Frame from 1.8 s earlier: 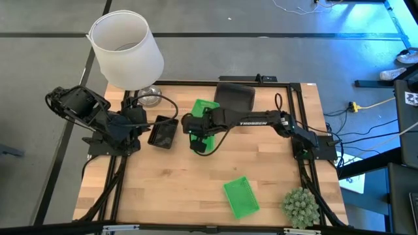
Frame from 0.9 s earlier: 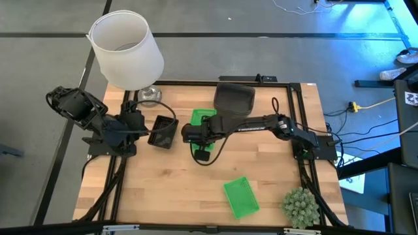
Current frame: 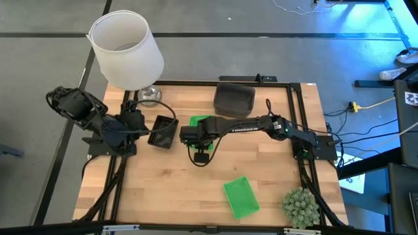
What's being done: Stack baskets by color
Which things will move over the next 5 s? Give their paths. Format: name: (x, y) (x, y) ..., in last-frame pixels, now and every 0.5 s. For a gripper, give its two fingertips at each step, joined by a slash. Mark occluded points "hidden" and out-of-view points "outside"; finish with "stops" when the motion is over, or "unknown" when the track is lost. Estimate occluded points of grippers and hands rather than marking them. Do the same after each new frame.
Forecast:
robot's right gripper: (199, 145)/(199, 145) (199, 145)/(199, 145) (200, 147)/(200, 144) (202, 144)/(202, 142) (214, 145)/(213, 142) (224, 158)/(223, 155) (230, 165)/(228, 163) (237, 165)/(236, 163) (247, 161)/(246, 159) (250, 166)/(249, 164) (248, 167)/(247, 165)

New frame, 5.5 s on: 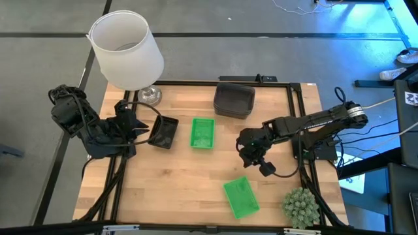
green plastic basket: (241, 197) (241, 197) (241, 197) (241, 197) (238, 193) (211, 158) (204, 134) stops
robot's right gripper: (245, 168)/(244, 168) (244, 168)/(242, 164) (240, 178)/(237, 174) (238, 183)/(235, 179) (234, 181)/(234, 181) (210, 150)/(210, 150) (204, 120)/(204, 120) (208, 120)/(208, 120) (207, 121)/(207, 120) (201, 116)/(201, 113) (202, 114)/(202, 112)

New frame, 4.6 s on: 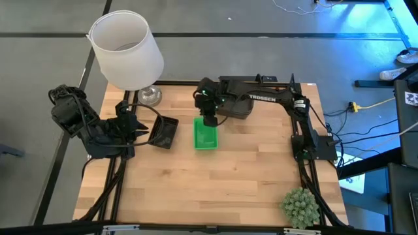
robot's left gripper: (149, 130)/(149, 133) (149, 130)/(149, 133) (149, 130)/(149, 133) (149, 130)/(149, 133) (149, 130)/(149, 133) (149, 129)/(149, 132) (149, 130)/(149, 132) (147, 136)/(147, 138) (142, 131)/(142, 132) (143, 148)/(143, 148) (151, 162)/(151, 162)
robot's right gripper: (201, 115)/(200, 112) (202, 114)/(202, 112) (204, 116)/(204, 114) (205, 114)/(205, 114) (205, 114)/(205, 114) (202, 117)/(202, 117) (199, 114)/(199, 114) (226, 120)/(226, 120) (264, 137)/(264, 137) (278, 136)/(278, 136) (280, 139)/(280, 139)

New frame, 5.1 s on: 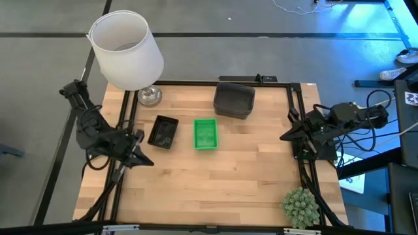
robot's left gripper: (153, 164)/(153, 164) (161, 157)/(161, 157) (159, 145)/(159, 145) (159, 142)/(159, 142) (160, 144)/(160, 144) (163, 147)/(163, 147) (163, 147)/(163, 147) (165, 141)/(165, 141) stops
robot's right gripper: (280, 139)/(280, 139) (288, 137)/(288, 137) (293, 138)/(293, 138) (285, 144)/(285, 144) (284, 144)/(284, 144) (276, 149)/(276, 149) (269, 154)/(269, 154) stops

